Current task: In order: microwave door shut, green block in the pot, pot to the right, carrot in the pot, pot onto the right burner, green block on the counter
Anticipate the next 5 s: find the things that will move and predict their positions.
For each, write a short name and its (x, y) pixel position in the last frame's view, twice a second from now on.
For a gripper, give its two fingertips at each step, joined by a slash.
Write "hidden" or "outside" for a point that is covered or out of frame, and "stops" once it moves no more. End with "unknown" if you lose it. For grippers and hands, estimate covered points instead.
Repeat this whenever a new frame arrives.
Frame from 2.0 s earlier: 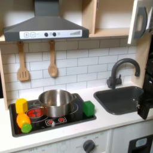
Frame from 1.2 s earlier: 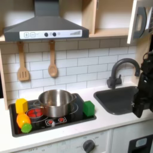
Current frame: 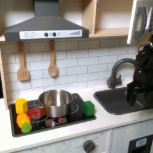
white microwave door: (141, 19) (141, 19) (141, 19) (141, 19) (141, 19) (138, 19) (136, 19) (133, 18) (131, 18) (128, 17) (127, 17)
gripper: (131, 104)/(145, 101) (130, 100)/(144, 97) (128, 94)/(141, 92) (129, 88)/(142, 87) (127, 81)/(140, 79) (125, 76)/(138, 74) (122, 75)/(134, 73) (118, 71)/(130, 69) (114, 67)/(126, 65) (110, 64)/(121, 62) (107, 62)/(118, 59)

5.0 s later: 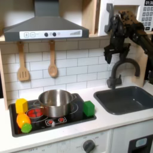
gripper: (107, 62)/(118, 59) (104, 61)/(114, 58) (101, 59)/(112, 57) (101, 60)/(112, 57) (99, 68)/(110, 65) (96, 74)/(107, 72) (94, 84)/(105, 82) (91, 90)/(102, 88) (86, 97)/(98, 94) (83, 102)/(95, 99) (82, 106)/(94, 103)

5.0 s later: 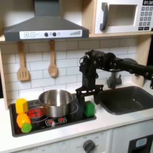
green block: (89, 109) (89, 109) (89, 109) (89, 109) (89, 109) (89, 109) (89, 109) (89, 101) (80, 90) (67, 92) (55, 99)
gripper: (82, 106)/(94, 103) (81, 108)/(93, 105) (82, 109)/(94, 106) (82, 109)/(94, 106) (83, 111)/(95, 109) (81, 113)/(93, 111) (84, 113)/(90, 112) (84, 107)/(90, 105) (75, 94)/(81, 93) (60, 94)/(66, 93) (51, 99)/(58, 97)

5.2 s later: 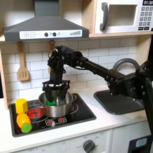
green block: (51, 103) (50, 104) (53, 102) (59, 102) (67, 102) (77, 101) (79, 102) stops
steel pot: (56, 103) (56, 103) (59, 103) (66, 103) (74, 103) (84, 103) stops
gripper: (48, 100)/(58, 98) (49, 104)/(61, 101) (55, 109)/(67, 106) (62, 108)/(74, 106) (71, 109)/(83, 107) (81, 107)/(93, 105) (79, 101)/(90, 99) (69, 94)/(80, 92) (57, 95)/(69, 94) (47, 101)/(59, 100) (39, 109)/(52, 108)

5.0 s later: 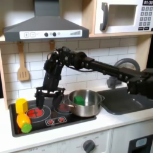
toy carrot: (24, 122) (24, 122) (24, 122) (24, 122) (24, 122) (24, 121) (24, 119) (26, 118) (27, 118) (26, 119) (23, 120)
gripper: (39, 109)/(52, 108) (31, 113)/(44, 112) (26, 115)/(40, 114) (22, 118)/(36, 116) (23, 123)/(37, 120) (23, 123)/(36, 121) (24, 124)/(38, 121) (26, 123)/(39, 120) (28, 122)/(41, 119) (27, 125)/(39, 120) (26, 126)/(38, 121)

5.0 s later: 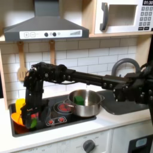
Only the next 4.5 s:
toy carrot: (23, 120) (25, 119) (25, 119) (24, 120) (25, 119) (25, 119) (26, 118) (31, 115) (41, 107) (56, 96)
gripper: (26, 126)/(38, 121) (29, 130)/(40, 124) (28, 128)/(39, 121) (26, 124)/(37, 118) (26, 126)/(36, 120) (25, 127)/(35, 120) (29, 124)/(35, 120) (33, 122)/(39, 118) (43, 114)/(50, 111) (54, 102)/(61, 99)

